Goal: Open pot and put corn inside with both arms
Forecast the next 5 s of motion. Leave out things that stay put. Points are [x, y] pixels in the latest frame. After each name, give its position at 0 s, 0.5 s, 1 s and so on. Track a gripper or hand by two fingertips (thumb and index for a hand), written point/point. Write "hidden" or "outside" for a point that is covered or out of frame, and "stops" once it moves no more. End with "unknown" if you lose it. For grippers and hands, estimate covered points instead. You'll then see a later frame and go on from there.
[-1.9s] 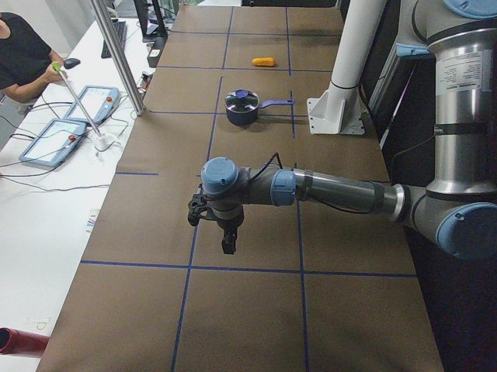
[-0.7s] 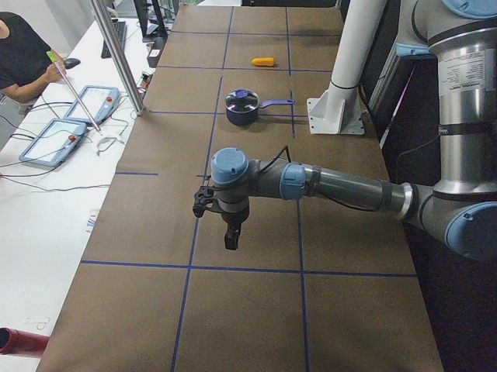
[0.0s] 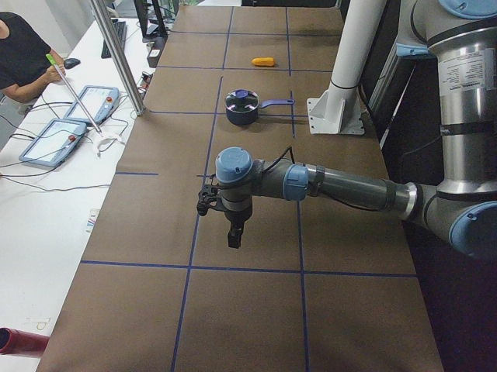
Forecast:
glass lid with blue knob: [241, 100] [241, 100] [241, 100] [241, 100] [241, 100] [241, 100] [241, 100] [241, 100] [241, 98] [242, 105] [245, 133]
reacher stick with green handle: [76, 98] [76, 103] [77, 107] stops
human hand on the left: [56, 67]/[63, 71] [53, 60]/[60, 65] [50, 53]/[57, 58] [60, 54]/[68, 59] [73, 57]/[81, 63] [75, 58]/[84, 63] [77, 58]/[85, 63] [77, 59]/[85, 63] [77, 59]/[85, 63] [75, 58]/[83, 62] [72, 55]/[80, 59]
human hand on the right: [59, 64]/[64, 67] [58, 62]/[63, 65] [57, 61]/[62, 63] [62, 59]/[70, 61] [70, 58]/[79, 59] [75, 58]/[85, 60] [78, 58]/[89, 60] [78, 59]/[89, 60] [77, 59]/[88, 60] [75, 57]/[86, 58] [72, 55]/[81, 55]
robot's left gripper: [237, 245]/[244, 220] [233, 238]/[241, 213] [225, 210]/[234, 188] [235, 145]/[238, 126] [252, 112]/[253, 98] [245, 95]/[245, 83] [243, 98]/[243, 86] [243, 100]/[243, 89] [242, 99]/[242, 91] [244, 101]/[245, 93] [247, 132]/[249, 123]

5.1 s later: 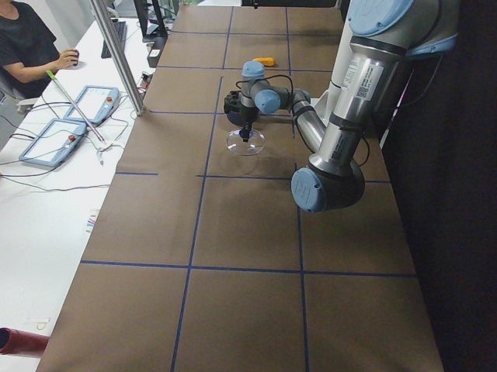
glass lid with blue knob: [245, 142] [246, 149] [247, 157] stops
yellow corn cob: [263, 61] [263, 61] [263, 61] [263, 61] [263, 61] [263, 61] [263, 61] [261, 62] [258, 68] [253, 79] [249, 90]
robot's left gripper: [246, 140]/[248, 131] [247, 155]/[249, 146] [248, 159]/[250, 149] [241, 161]/[242, 146] [236, 165]/[237, 148] stops
robot's right gripper: [256, 8]/[253, 2] [256, 8]/[253, 3] [256, 9]/[253, 4] [251, 20]/[249, 15] [253, 39]/[253, 34] [259, 57]/[261, 50] [264, 64]/[265, 58] [264, 65]/[264, 62] [257, 72]/[257, 69] [247, 89]/[249, 86] [244, 98]/[246, 95]

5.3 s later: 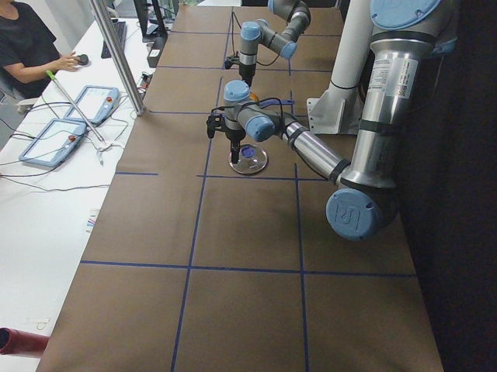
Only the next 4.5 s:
yellow corn cob: [246, 96] hidden hidden [242, 109] stops
robot's left gripper: [235, 163]/[236, 146] [234, 166]/[236, 148] [227, 190]/[232, 172] [216, 222]/[227, 201] [225, 240]/[234, 215] [226, 253]/[234, 226] [221, 254]/[229, 227] [221, 260]/[228, 233] stops
robot's right gripper: [244, 101]/[246, 97] [243, 96]/[248, 89] [240, 48]/[244, 42] [244, 15]/[244, 10] [255, 2]/outside stops

